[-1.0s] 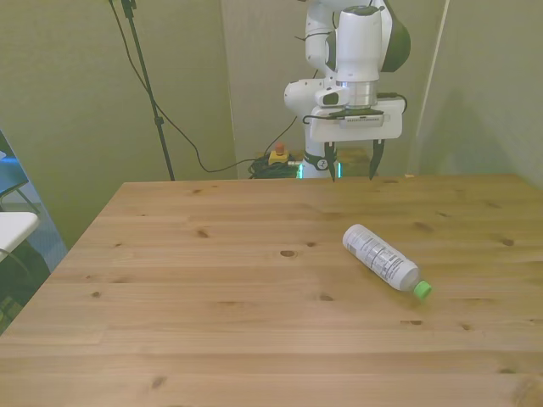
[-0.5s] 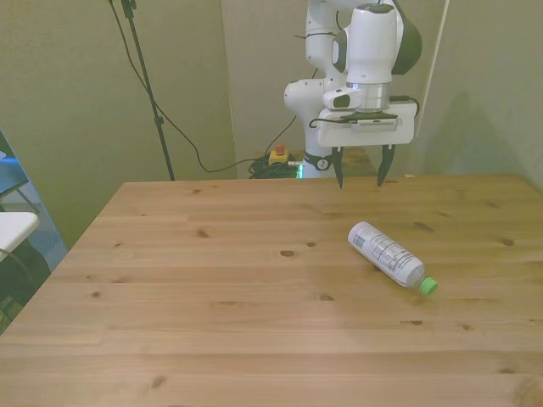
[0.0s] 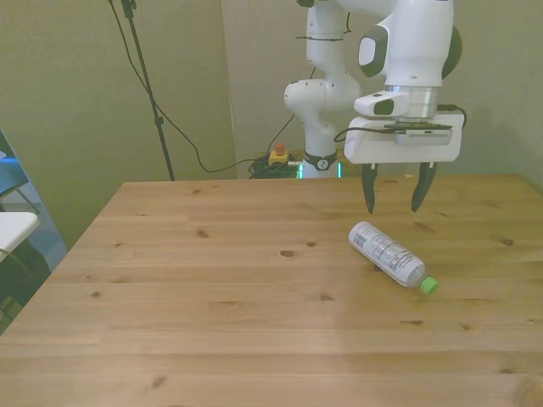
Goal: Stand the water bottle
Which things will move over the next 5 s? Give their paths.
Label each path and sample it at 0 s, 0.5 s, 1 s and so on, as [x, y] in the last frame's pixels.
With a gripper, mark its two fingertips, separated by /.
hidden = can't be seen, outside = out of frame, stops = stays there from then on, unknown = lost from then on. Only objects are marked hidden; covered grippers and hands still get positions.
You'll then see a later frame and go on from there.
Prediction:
white bottle with green cap: [389, 256] [389, 256] [389, 257] [389, 257] [389, 257] [394, 253] [400, 250] [376, 227] [356, 239] [340, 261] [327, 279]
gripper: [371, 208]/[411, 206] [403, 244]/[445, 241] [406, 282]/[445, 279] [404, 292]/[443, 290] [408, 293]/[436, 292] [414, 290]/[427, 290] [421, 253]/[437, 254] [379, 194]/[395, 195] [320, 204]/[337, 207] [316, 245]/[332, 249] [321, 247]/[339, 252]

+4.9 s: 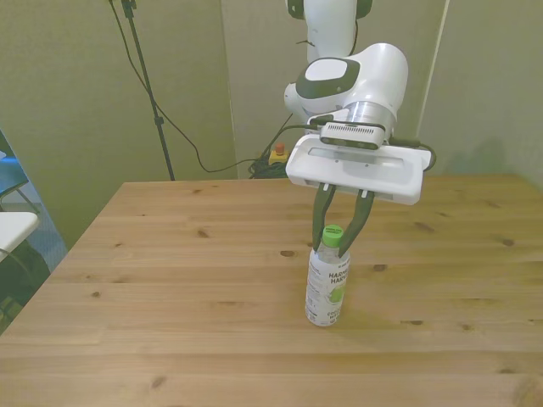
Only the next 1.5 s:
gripper: [321, 247]/[338, 251] [313, 246]/[353, 255] [335, 220]/[387, 226] [378, 190]/[421, 189]

